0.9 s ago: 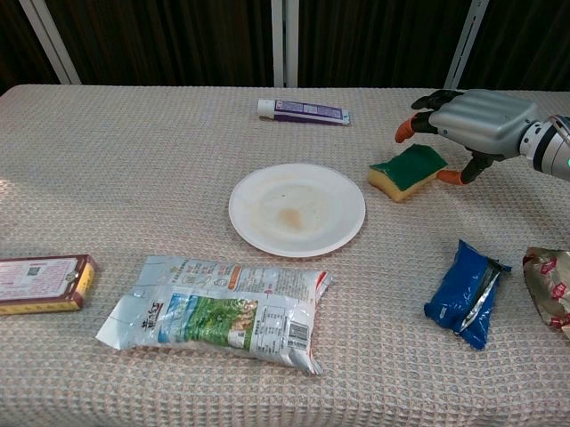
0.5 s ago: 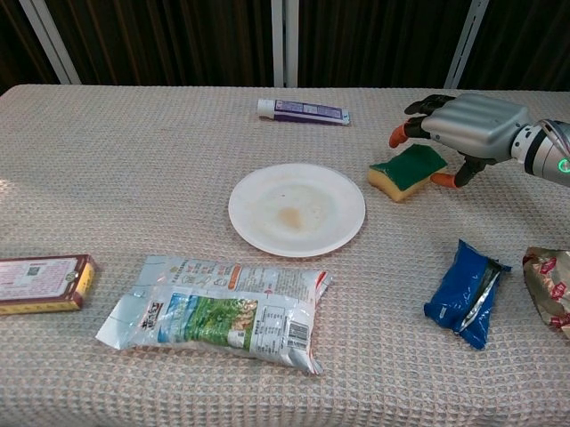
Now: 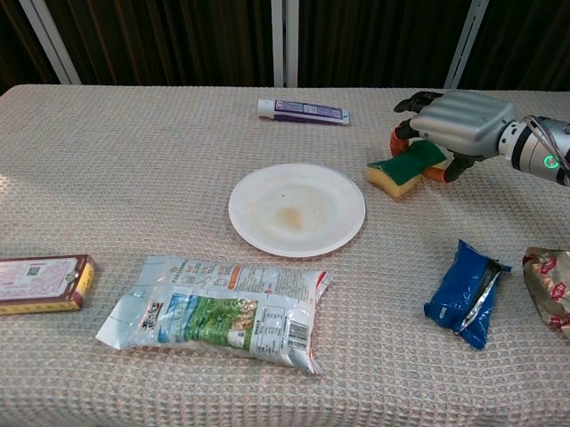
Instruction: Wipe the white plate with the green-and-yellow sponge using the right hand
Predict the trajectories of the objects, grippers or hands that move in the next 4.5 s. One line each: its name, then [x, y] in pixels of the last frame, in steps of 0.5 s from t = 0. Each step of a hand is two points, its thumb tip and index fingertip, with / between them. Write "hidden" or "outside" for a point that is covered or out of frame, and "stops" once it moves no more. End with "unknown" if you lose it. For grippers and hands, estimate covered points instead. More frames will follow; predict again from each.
green-and-yellow sponge: [406, 168] [365, 149] [301, 197] [297, 201] [295, 198] [308, 219] [295, 196] [300, 190] [371, 174] [400, 168]
right robot hand: [424, 172]/[395, 153] [382, 147]/[355, 133] [317, 186]/[289, 180] [313, 189]/[284, 183] [312, 187]/[283, 181] [324, 212]/[297, 206] [312, 189]/[284, 183] [317, 184]/[289, 180] [393, 178]/[346, 148] [491, 152]/[441, 89]

